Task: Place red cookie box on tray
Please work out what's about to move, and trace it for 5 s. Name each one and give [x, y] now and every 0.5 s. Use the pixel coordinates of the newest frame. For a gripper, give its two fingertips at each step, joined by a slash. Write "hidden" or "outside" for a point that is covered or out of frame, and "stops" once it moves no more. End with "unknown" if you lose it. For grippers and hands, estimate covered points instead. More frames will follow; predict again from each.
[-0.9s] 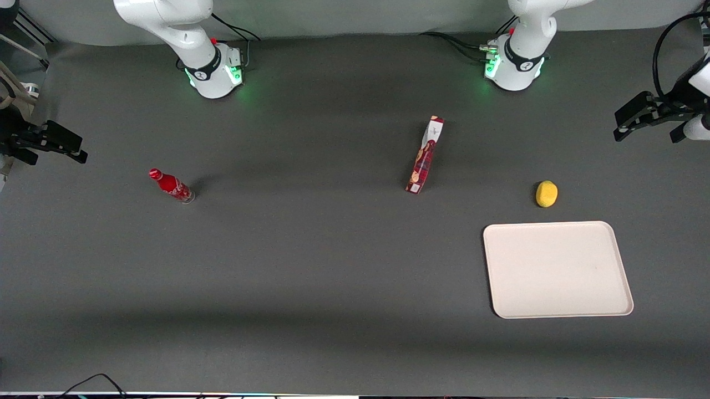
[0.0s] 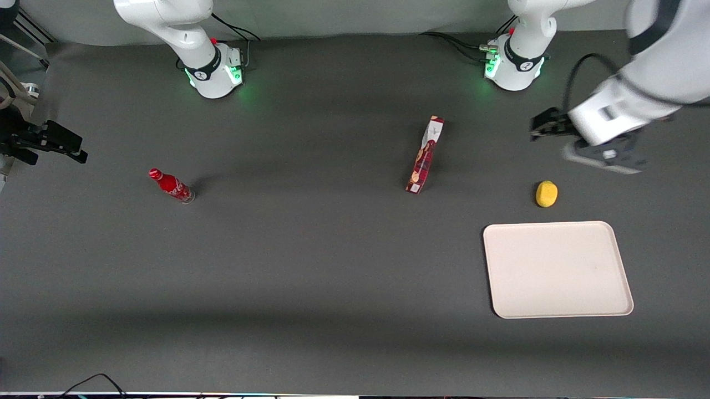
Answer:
red cookie box: [425, 154] [425, 154] [425, 154] [425, 154] [425, 154] [424, 155] [434, 158] [455, 164] [551, 194] [640, 241] [630, 272]
gripper: [534, 138]/[575, 148] [449, 142]/[481, 155] [424, 143]/[451, 155] [413, 142]/[439, 155] [410, 141]/[433, 154] [420, 149]/[425, 152] [426, 156]/[427, 156] [454, 160]/[455, 160] [553, 190]/[555, 191] [640, 237]/[642, 237] [628, 268]/[630, 268]

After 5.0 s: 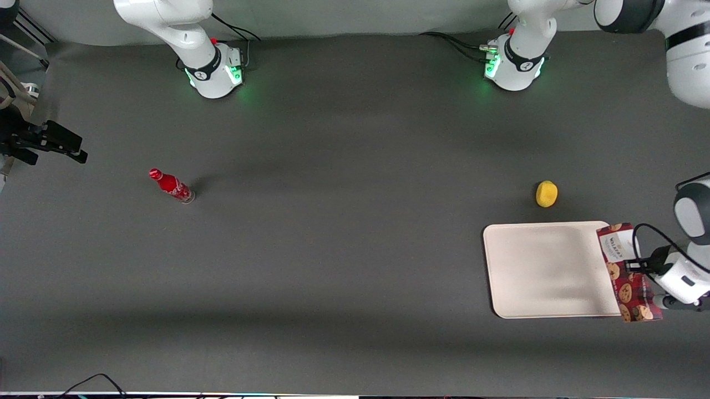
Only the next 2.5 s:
gripper: [627, 269]/[629, 269] [619, 271]/[621, 271] [610, 270]/[621, 269] [615, 273]/[650, 273] [617, 238]/[661, 243] [631, 171]/[683, 178]

